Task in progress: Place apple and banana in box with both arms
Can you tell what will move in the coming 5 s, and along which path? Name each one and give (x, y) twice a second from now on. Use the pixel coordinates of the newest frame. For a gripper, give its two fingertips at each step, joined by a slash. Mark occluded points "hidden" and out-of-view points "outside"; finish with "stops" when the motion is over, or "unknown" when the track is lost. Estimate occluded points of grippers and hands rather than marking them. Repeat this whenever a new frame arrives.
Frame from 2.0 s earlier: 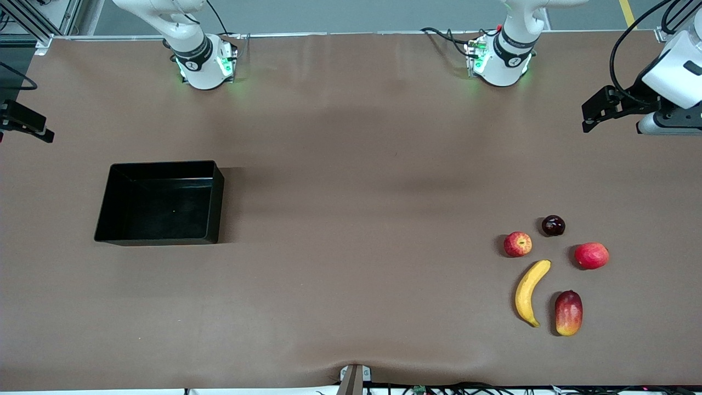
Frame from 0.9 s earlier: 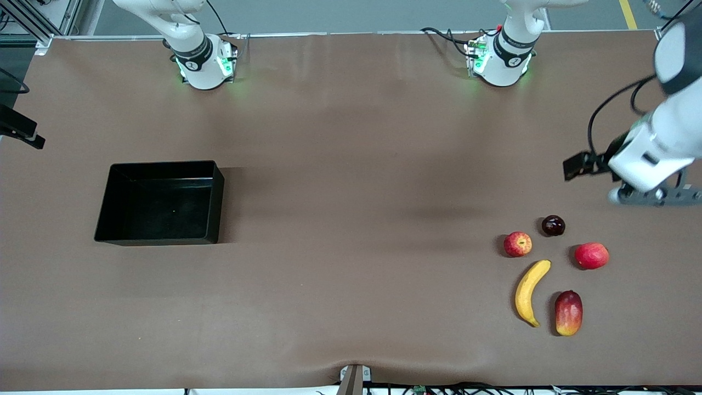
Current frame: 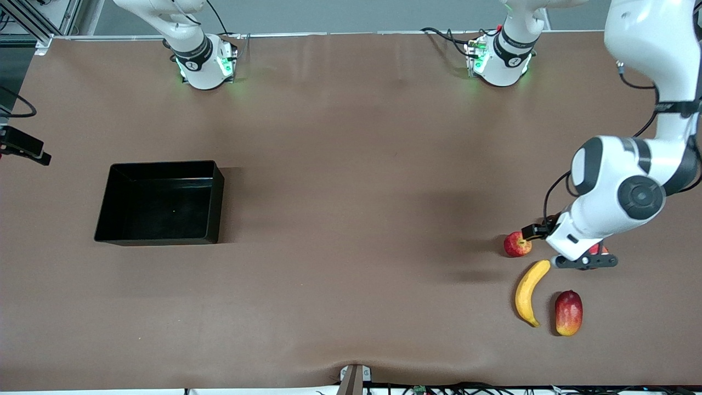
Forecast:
black box: (160, 203) (160, 203) (160, 203) (160, 203) (160, 203) (160, 200) (193, 198) (279, 197) (350, 211) (368, 216) (370, 218)
robot's left gripper: (527, 238)/(561, 237) (515, 242)/(547, 241) (517, 244)/(532, 244) (514, 247)/(529, 247) (507, 247)/(533, 245) (506, 249)/(526, 248) (505, 252)/(527, 251) (509, 248)/(531, 248) (495, 242)/(519, 243) (479, 241)/(502, 240) (460, 236)/(483, 235)
robot's right gripper: (0, 160)/(47, 161) (16, 179)/(54, 184) (40, 198)/(72, 199) (67, 210)/(97, 209) (102, 211)/(118, 210) (110, 208)/(112, 208) (127, 210)/(128, 210) (231, 215)/(233, 214) (306, 217)/(308, 217) (315, 218)/(321, 219) (278, 224)/(307, 226)

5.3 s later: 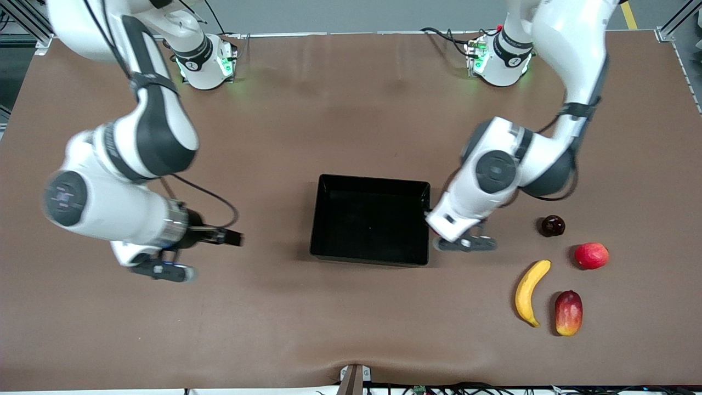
robot's left gripper: (434, 226)/(457, 226) (383, 203)/(404, 207) (378, 208)/(398, 211) (375, 207)/(395, 210) (371, 209)/(399, 211) (388, 226)/(420, 226) (438, 238)/(473, 239) (481, 249)/(517, 253) (501, 259)/(533, 266) (519, 272)/(549, 285) (516, 279)/(544, 293)
robot's right gripper: (206, 236)/(240, 241) (96, 226)/(133, 228) (9, 183)/(49, 184) (5, 149)/(48, 148) (18, 145)/(63, 141) (13, 146)/(63, 142) (11, 149)/(62, 144) (4, 149)/(55, 145) (6, 149)/(57, 144) stops

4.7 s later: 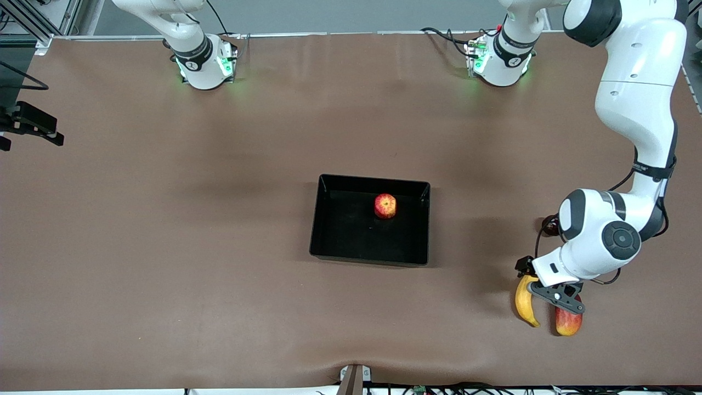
yellow banana: (530, 292) (530, 292) (528, 295) (457, 263) (390, 230) (357, 214) (351, 219) (353, 225) stops
robot's left gripper: (520, 275)/(551, 290) (517, 281)/(537, 291) (519, 285)/(530, 291) (470, 264)/(482, 269) (373, 215)/(385, 219) (346, 201)/(357, 204) (340, 212)/(351, 215) (344, 218)/(354, 221) (345, 229)/(370, 236) (436, 243)/(476, 242) (533, 210)/(579, 205)

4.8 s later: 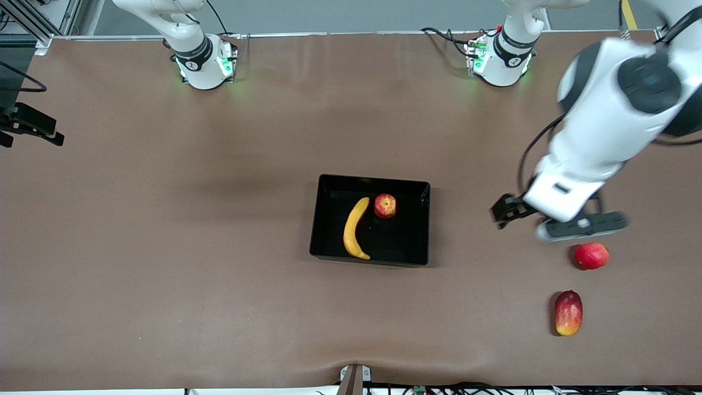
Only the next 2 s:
robot's left gripper: (502, 224)/(545, 219) (590, 175)/(639, 174) (594, 144)/(644, 145) (601, 132)/(651, 132) (596, 130)/(646, 131)

